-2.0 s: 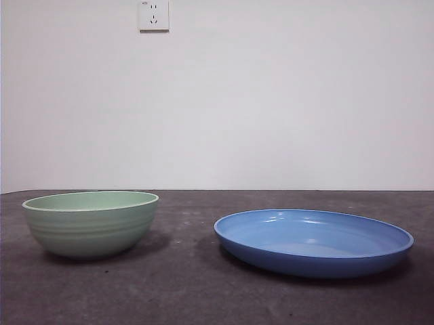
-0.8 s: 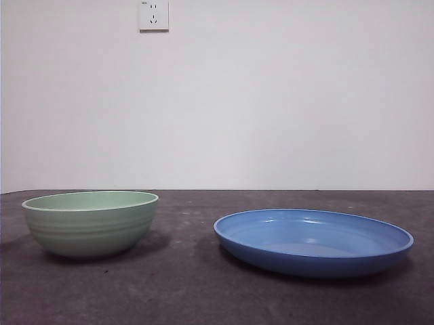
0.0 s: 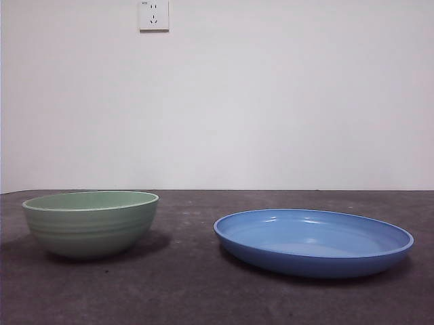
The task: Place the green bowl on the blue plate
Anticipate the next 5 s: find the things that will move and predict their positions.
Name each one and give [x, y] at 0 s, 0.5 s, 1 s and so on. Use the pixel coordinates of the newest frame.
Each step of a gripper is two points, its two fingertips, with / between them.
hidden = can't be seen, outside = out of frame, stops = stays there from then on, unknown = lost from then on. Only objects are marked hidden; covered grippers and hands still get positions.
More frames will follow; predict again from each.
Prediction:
green bowl: [90, 223] [90, 223] [90, 223] [90, 223] [90, 223] [90, 223] [90, 223] [86, 223] [89, 207] [159, 151] [239, 146]
left gripper: outside outside outside outside [52, 100]/[0, 125] [67, 161]/[1, 186] [70, 213]/[11, 233] [48, 227]/[26, 236] [47, 214]/[41, 216] [116, 148]/[110, 150] [195, 146]/[189, 148]

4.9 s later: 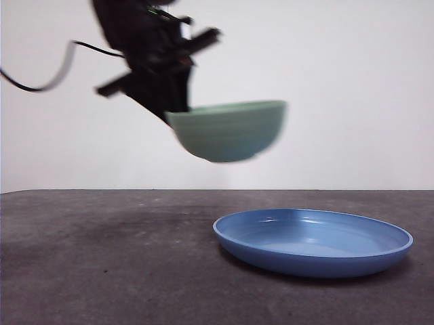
green bowl: [227, 131] [271, 183] [300, 218] stops
left gripper: [184, 133]/[178, 135] [224, 180]/[218, 182] [259, 209]/[240, 214] [273, 165]/[221, 184] [271, 104]/[203, 131] outside outside outside outside outside outside
right gripper: outside outside outside outside outside outside outside [417, 16]/[433, 47] [386, 76]/[433, 107] [368, 157]/[430, 182] [371, 208]/[407, 224]

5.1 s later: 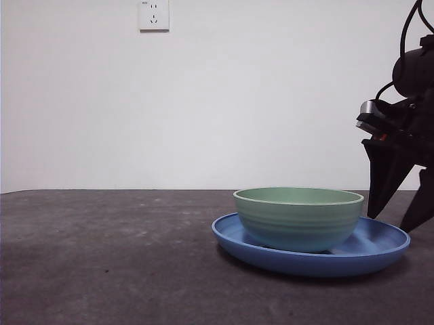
green bowl: [298, 220] [298, 220] [276, 202] [231, 182] [194, 211] [184, 219] stops
blue plate: [311, 243] [311, 243] [288, 225] [240, 203] [203, 234] [194, 241] stops
right gripper: [371, 218]/[401, 232] [368, 235]/[390, 241] [355, 221]/[360, 224] [308, 199]/[317, 205] [269, 222]/[291, 236] [279, 150]/[312, 174] [363, 26]/[397, 51] outside outside outside outside

